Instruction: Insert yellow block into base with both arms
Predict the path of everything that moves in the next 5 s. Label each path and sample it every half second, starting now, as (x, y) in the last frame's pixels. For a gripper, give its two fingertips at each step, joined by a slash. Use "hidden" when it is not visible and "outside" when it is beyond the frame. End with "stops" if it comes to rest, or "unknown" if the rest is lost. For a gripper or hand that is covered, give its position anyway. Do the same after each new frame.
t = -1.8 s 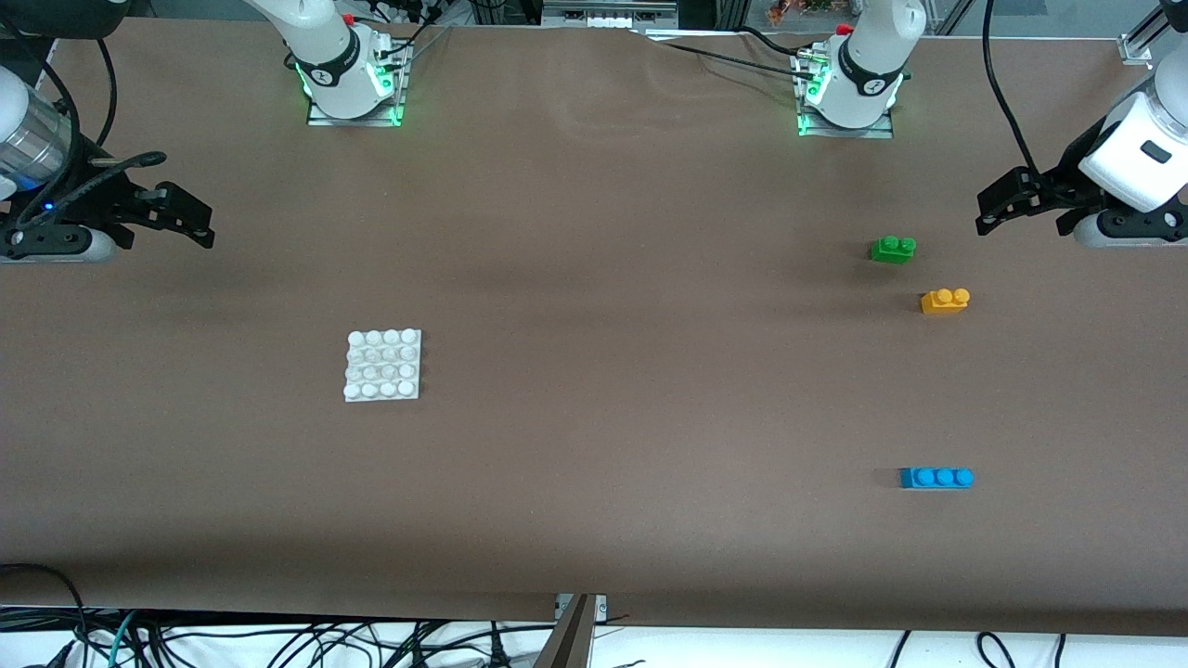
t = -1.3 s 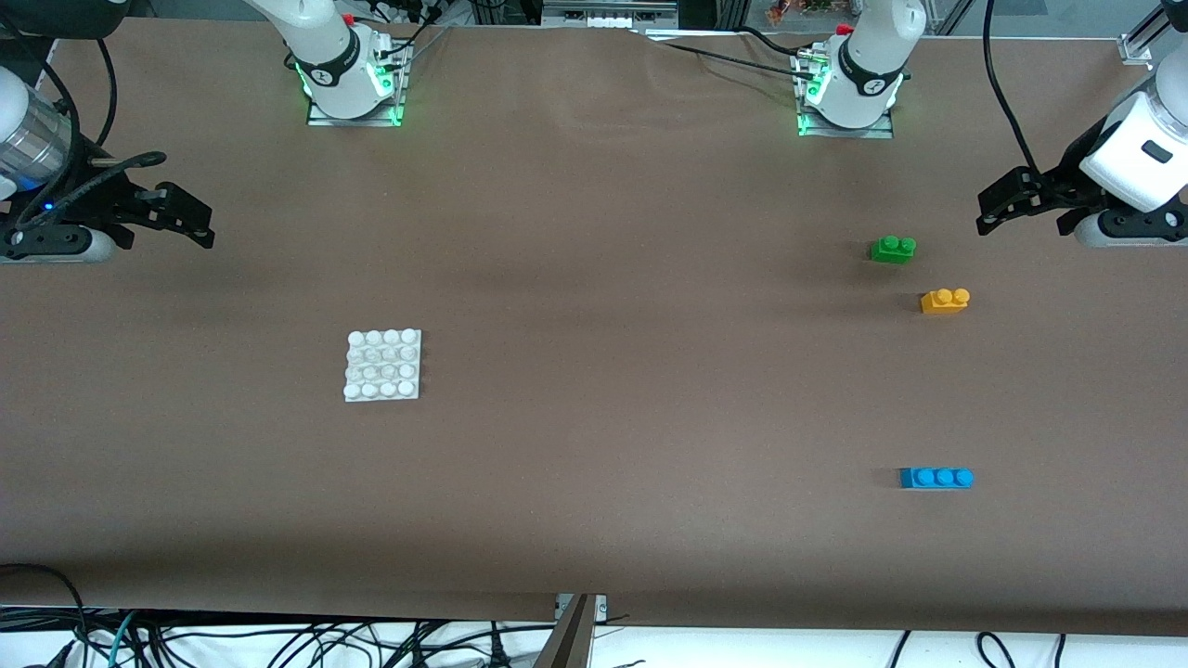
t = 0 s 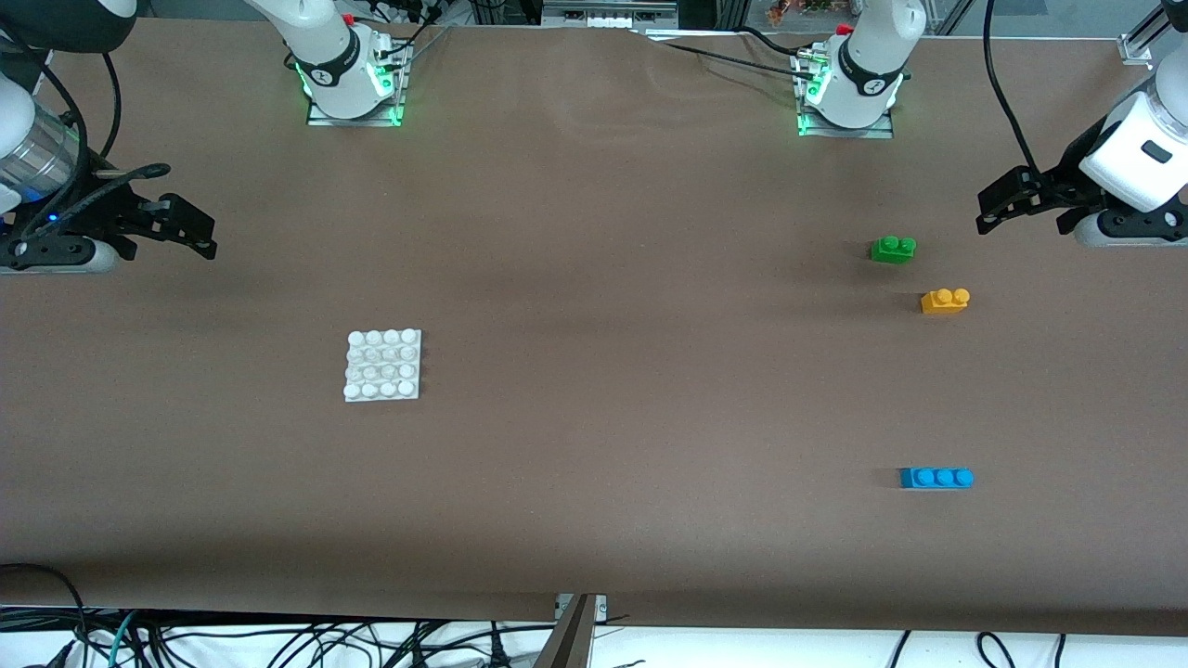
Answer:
robot's right gripper: (138, 254)/(211, 253) (143, 266)/(215, 265) (148, 280)/(221, 278) (156, 288)/(227, 286) (195, 295)/(262, 292) (250, 320)/(308, 318) (290, 340)/(341, 342) (316, 351)/(364, 353) (328, 360)/(375, 361) (332, 364)/(377, 365) (338, 366)/(379, 367)

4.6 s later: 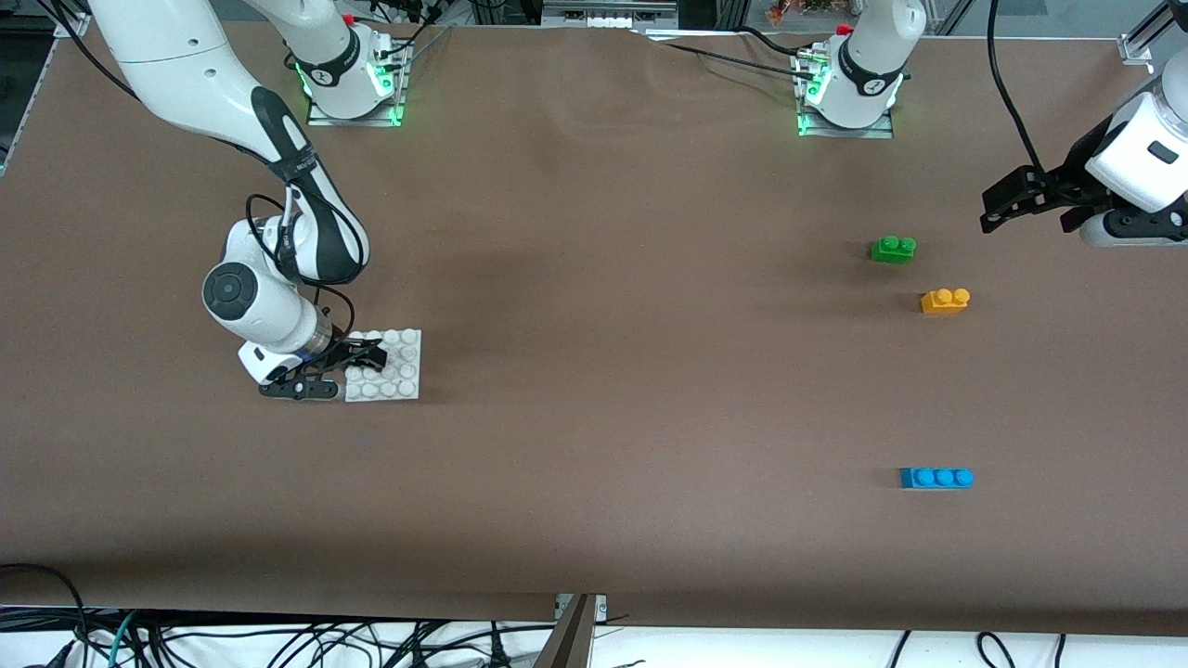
white studded base: (382, 366) (382, 366) (382, 366) (393, 366) (428, 361) (475, 356) (507, 356) (530, 356) (557, 348) (592, 327) (623, 312)
robot's right gripper: (334, 365)/(378, 367) (342, 367)/(379, 368) (344, 367)/(380, 368) (357, 367)/(392, 368) (391, 361)/(426, 365) (438, 348)/(473, 354) (481, 343)/(516, 349) (492, 349)/(522, 354) (522, 337)/(552, 341) (563, 315)/(594, 315) (593, 304)/(624, 301)

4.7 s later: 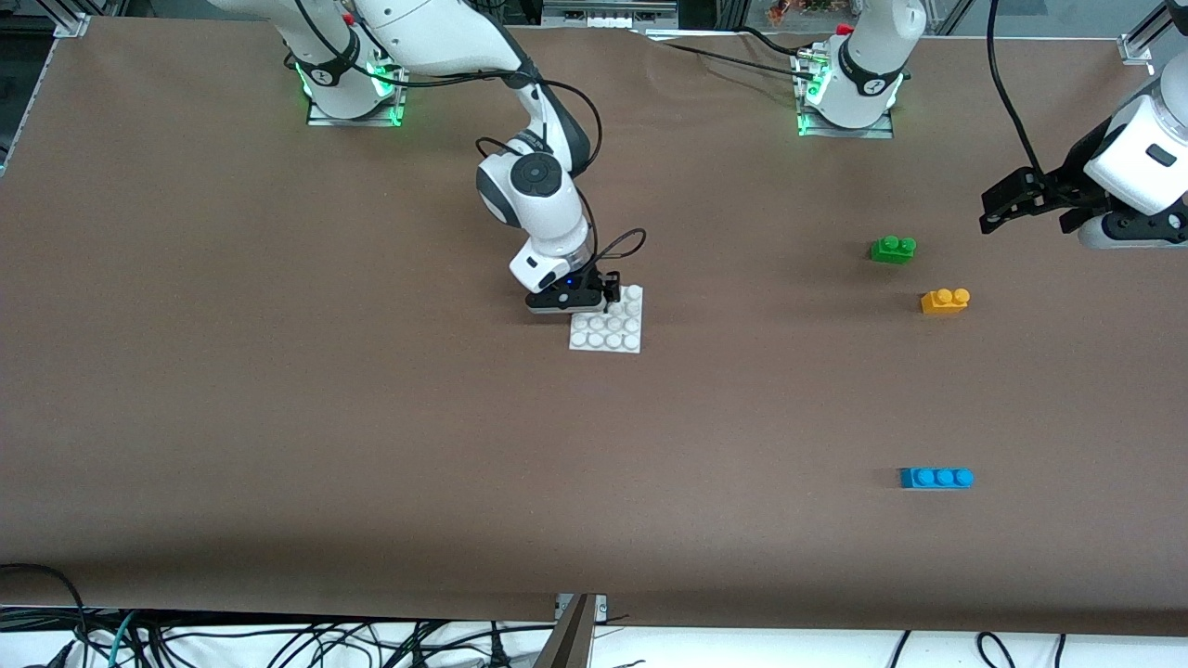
white studded base: (607, 317) (635, 309) (650, 310) stops
robot's left gripper: (985, 226)/(1059, 224) (985, 226)/(1059, 224) (985, 226)/(1059, 224) (985, 226)/(1059, 224) (985, 226)/(1059, 224) (985, 226)/(1059, 224) (985, 226)/(1059, 225) (987, 228)/(1061, 226) (989, 231)/(1062, 228) (1037, 267)/(1107, 266) (990, 296)/(1050, 296)
robot's right gripper: (574, 310)/(605, 309) (603, 302)/(634, 299) (619, 303)/(650, 300) (616, 303)/(650, 301) (565, 316)/(616, 321) (411, 349)/(468, 354) (283, 323)/(341, 327) (198, 270)/(261, 273) (174, 247)/(240, 250) (161, 242)/(229, 243) (168, 249)/(236, 250)

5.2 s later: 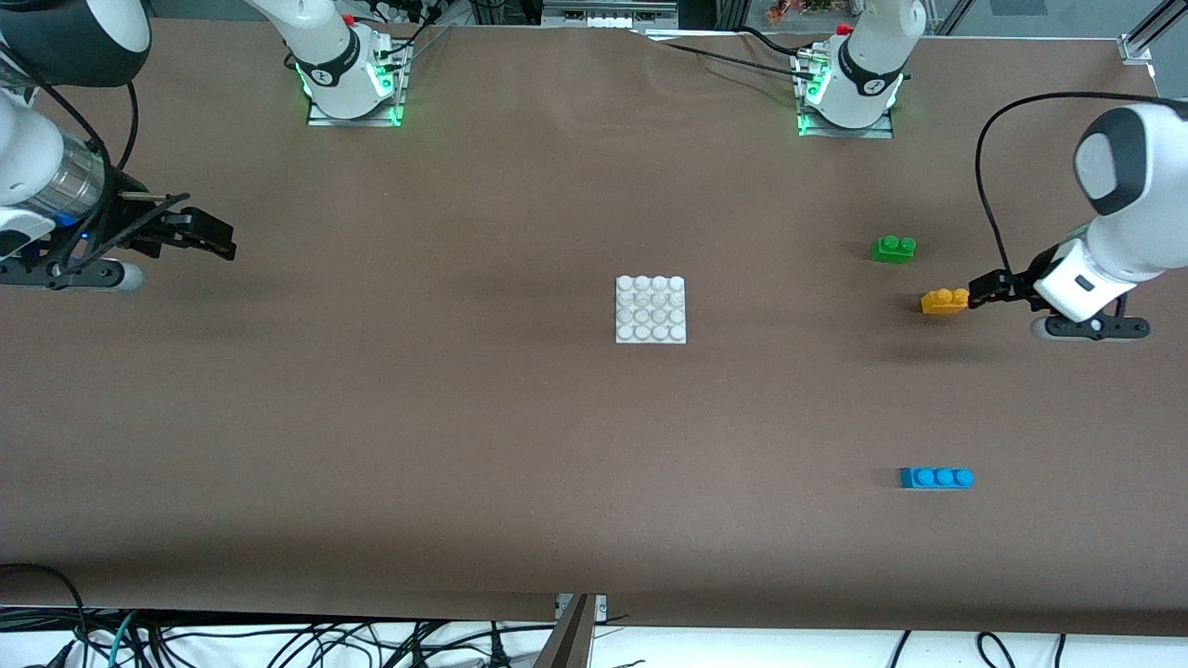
yellow block: (945, 301) (945, 301) (945, 301) (946, 301) (948, 301) (950, 300) (956, 296) (967, 289) (893, 281) (781, 272) hidden
robot's left gripper: (973, 303)/(1031, 304) (956, 308)/(1008, 309) (930, 305)/(978, 307) (931, 300)/(976, 303) (934, 300)/(971, 302) (936, 300)/(970, 302) (945, 293)/(979, 296) (958, 285)/(998, 291) (887, 279)/(932, 288) (766, 266)/(808, 275) (669, 273)/(705, 283)
robot's right gripper: (164, 251)/(232, 253) (151, 257)/(218, 261) (158, 262)/(224, 266) (153, 277)/(220, 280) stops

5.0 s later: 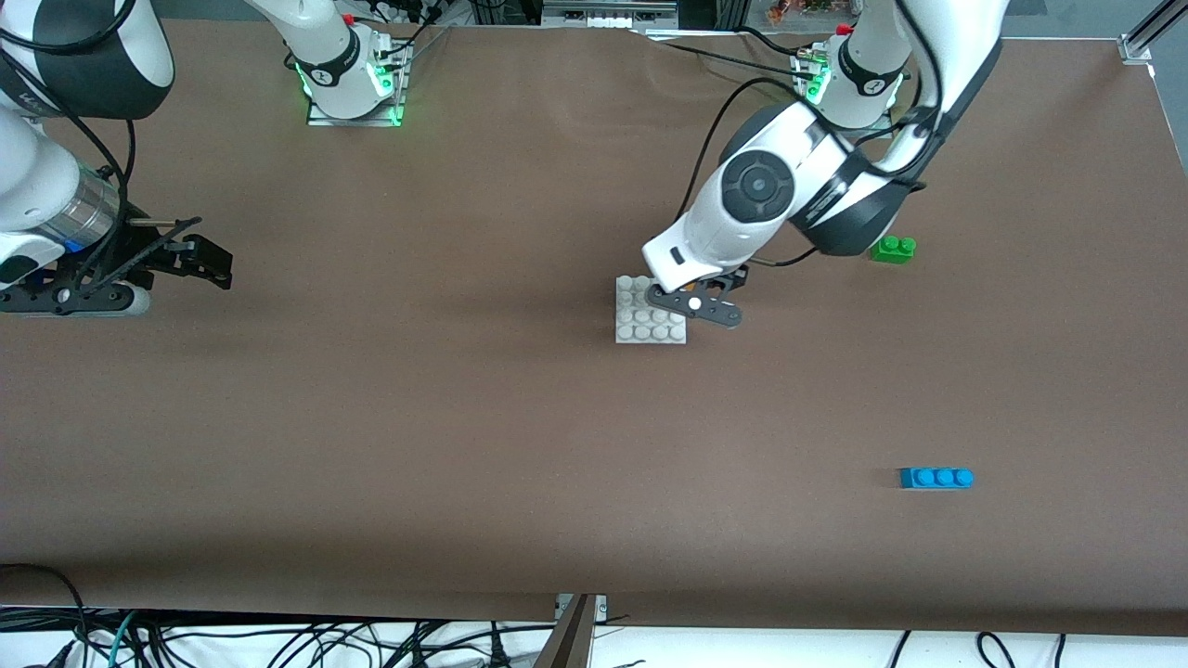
robot's left gripper: (667, 273)/(702, 283) (652, 295)/(685, 301) (634, 295)/(666, 299) (635, 295)/(667, 299) (634, 294)/(666, 298) (633, 293)/(665, 296) (634, 293)/(665, 296) (634, 293)/(665, 296) (632, 293)/(667, 294) (650, 294)/(704, 289) (748, 311)/(812, 299)

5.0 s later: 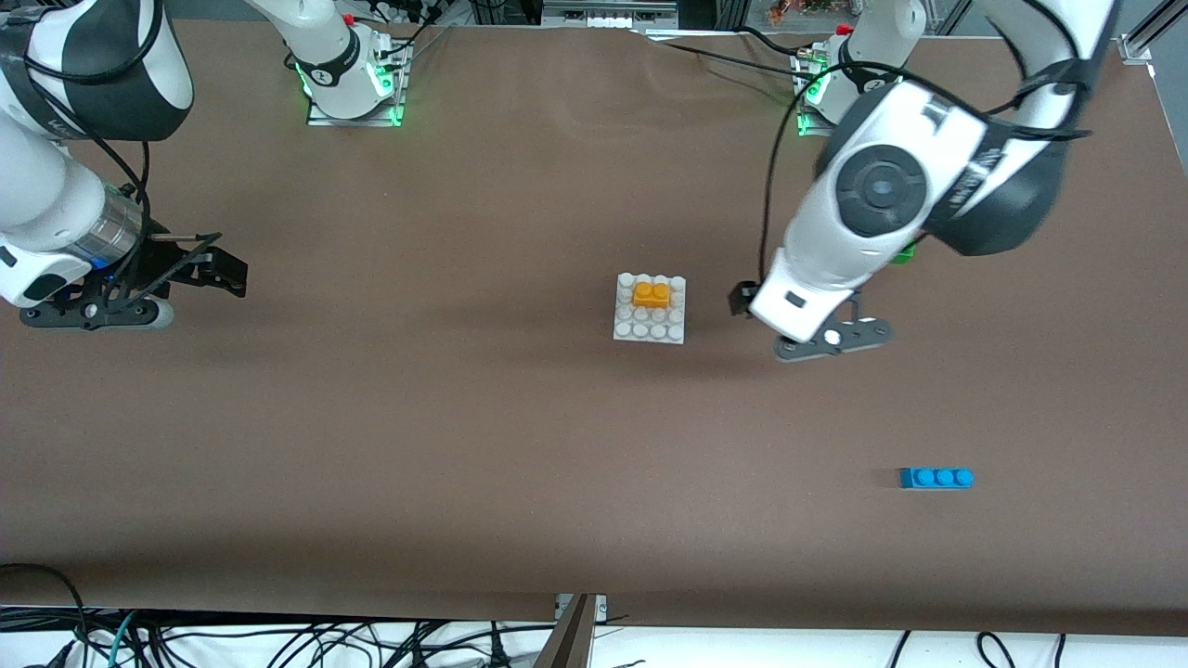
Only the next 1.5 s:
robot's left gripper: (753, 312)/(817, 300) (877, 331)/(947, 322) (948, 275)/(1020, 275) (961, 250)/(1034, 250)

